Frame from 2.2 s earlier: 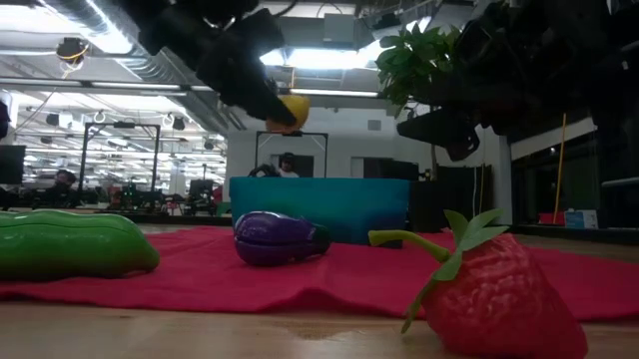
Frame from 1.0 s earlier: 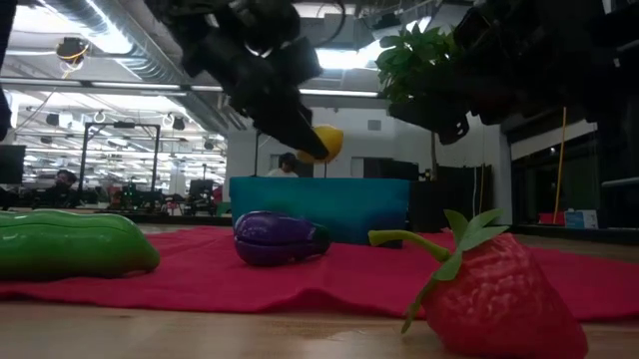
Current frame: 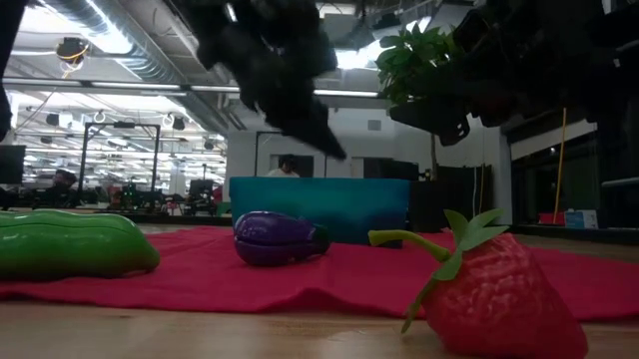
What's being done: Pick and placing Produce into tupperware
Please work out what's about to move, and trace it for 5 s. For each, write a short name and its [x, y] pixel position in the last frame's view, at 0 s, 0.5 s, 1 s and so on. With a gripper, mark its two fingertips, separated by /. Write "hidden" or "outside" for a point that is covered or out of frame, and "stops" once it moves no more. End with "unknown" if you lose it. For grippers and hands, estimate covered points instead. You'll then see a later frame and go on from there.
red toy strawberry: [494, 294] [494, 294] [494, 294] [494, 294] [494, 294] [494, 294] [494, 294] [494, 294] [494, 294] [494, 294] [477, 298]
robot's left gripper: [343, 159]/[336, 155] [302, 102]/[287, 89] [235, 82]/[213, 64] [191, 51]/[153, 25] [179, 41]/[134, 12] [161, 39]/[105, 9] [154, 38]/[94, 7] [153, 44]/[93, 14] stops
robot's right gripper: [410, 93]/[392, 118] [404, 74]/[387, 104] [379, 72]/[366, 103] [398, 2]/[383, 57] outside/[397, 72] outside/[417, 73] [462, 87]/[486, 174] [475, 161]/[496, 218] [483, 347]/[503, 333] [454, 353]/[486, 340] [446, 350]/[465, 346]

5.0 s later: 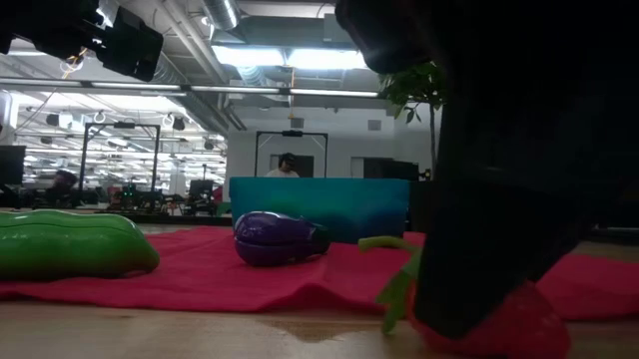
red toy strawberry: [477, 298] [472, 298] [389, 234] [305, 171] [256, 119] [340, 113] [394, 110] [401, 112] [408, 113] [386, 129] [357, 149]
robot's left gripper: [153, 44]/[93, 14] [151, 50]/[91, 21] [151, 51]/[90, 23] [150, 55]/[90, 27] [149, 61]/[88, 35] [153, 62]/[96, 37] [173, 66]/[130, 44] [185, 75]/[151, 55] [189, 74]/[157, 55] [186, 84]/[154, 67] [186, 84]/[154, 67]
robot's right gripper: [446, 350]/[465, 346] [443, 351]/[464, 350] [390, 152]/[410, 174] [277, 106]/[305, 124] [234, 135]/[267, 155] [322, 133]/[338, 151] [395, 110]/[399, 124] [419, 99]/[418, 111] [410, 106]/[410, 115] [375, 125]/[377, 131] [346, 151]/[348, 156]

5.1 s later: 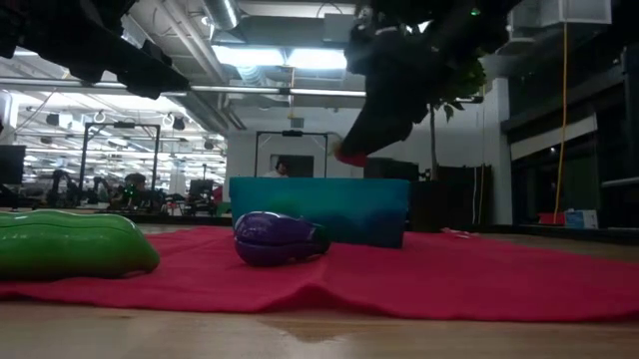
red toy strawberry: [351, 153] [354, 161] [354, 186] [355, 193] [355, 199] stops
robot's left gripper: [186, 84]/[154, 67] [186, 84]/[154, 67] [186, 83]/[154, 67] [186, 84]/[154, 67] [186, 84]/[154, 67] [187, 82]/[154, 65] [189, 77]/[156, 59] [193, 78]/[166, 60] [173, 68]/[141, 43] [136, 79]/[91, 50] [126, 85]/[67, 48]
robot's right gripper: [344, 158]/[346, 163] [344, 167]/[346, 172] [345, 191]/[348, 195] [339, 189]/[343, 196] [338, 180]/[343, 188] [337, 130]/[341, 142] [349, 106]/[348, 124] [353, 112]/[352, 129] [355, 117]/[354, 134] [362, 132]/[361, 148] [367, 139]/[366, 155]

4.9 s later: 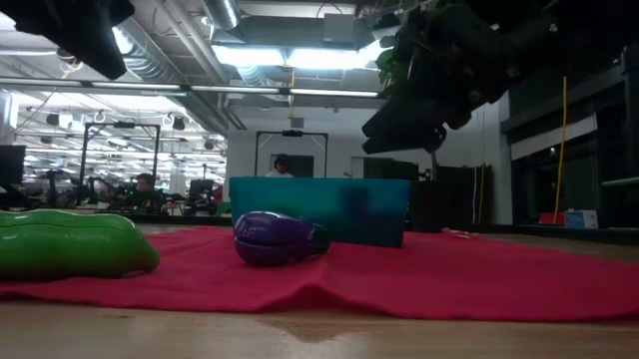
green toy pea pod: [65, 245] [65, 245] [65, 245] [65, 245] [65, 245] [64, 244] [56, 237] [80, 188] [140, 76] [157, 52] [182, 39]
robot's left gripper: [123, 75]/[64, 38] [59, 161]/outside [76, 217]/[15, 223] [71, 235]/[12, 241] [46, 246]/outside [10, 270]/outside outside [59, 220]/[15, 220] [133, 108]/[109, 99] [155, 86]/[138, 74] [179, 56]/[159, 42]
robot's right gripper: [366, 138]/[364, 153] [374, 136]/[371, 154] [374, 136]/[371, 153] [374, 136]/[371, 153] [374, 136]/[371, 154] [375, 137]/[371, 154] [375, 137]/[371, 154] [375, 137]/[371, 154] [378, 127]/[371, 144] [445, 65]/[428, 87] [473, 56]/[451, 77]

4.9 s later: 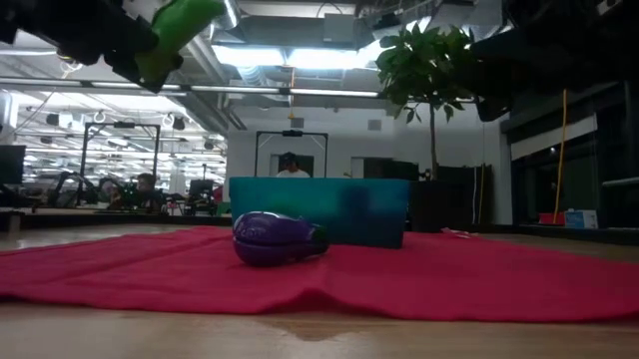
green toy pea pod: [176, 35] [206, 54] [234, 79] [259, 102] [279, 121] [296, 148] [297, 176] [287, 204] [283, 217] stops
robot's left gripper: [179, 62]/[160, 48] [206, 76]/[192, 65] [230, 101]/[226, 94] [260, 111]/[258, 106] [272, 136]/[268, 134] [282, 163]/[276, 163] [285, 192]/[279, 193] [284, 194]/[276, 195] [291, 184]/[282, 185] [262, 113]/[252, 108] [206, 102]/[192, 90]
robot's right gripper: [473, 55]/[451, 76] [472, 50]/[450, 71] [463, 53]/[443, 74] [451, 65]/[434, 81] [452, 70]/[435, 85] [453, 75]/[436, 89] [454, 83]/[437, 96] [454, 83]/[437, 96] [455, 87]/[438, 99] [450, 79]/[435, 95] [406, 72]/[395, 88]

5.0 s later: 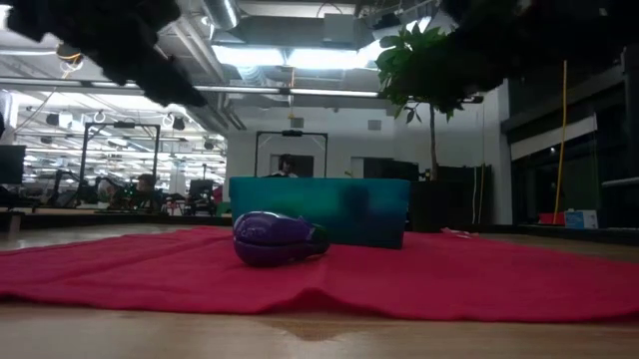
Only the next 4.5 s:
purple toy eggplant: [279, 239] [279, 239] [279, 239] [280, 239] [283, 239] [283, 239] [283, 238] [280, 237] [252, 178] [282, 129]
robot's left gripper: [206, 102]/[192, 90] [158, 93]/[138, 79] [135, 89]/[110, 74] [128, 84]/[101, 68] stops
robot's right gripper: [406, 72]/[395, 88] [316, 82]/[313, 98] [283, 129]/[272, 143] [276, 188]/[264, 192] [285, 246]/[272, 239] [287, 260]/[273, 250] [285, 262]/[272, 249] [280, 256]/[274, 250] [240, 193]/[242, 195] [285, 157]/[283, 160]

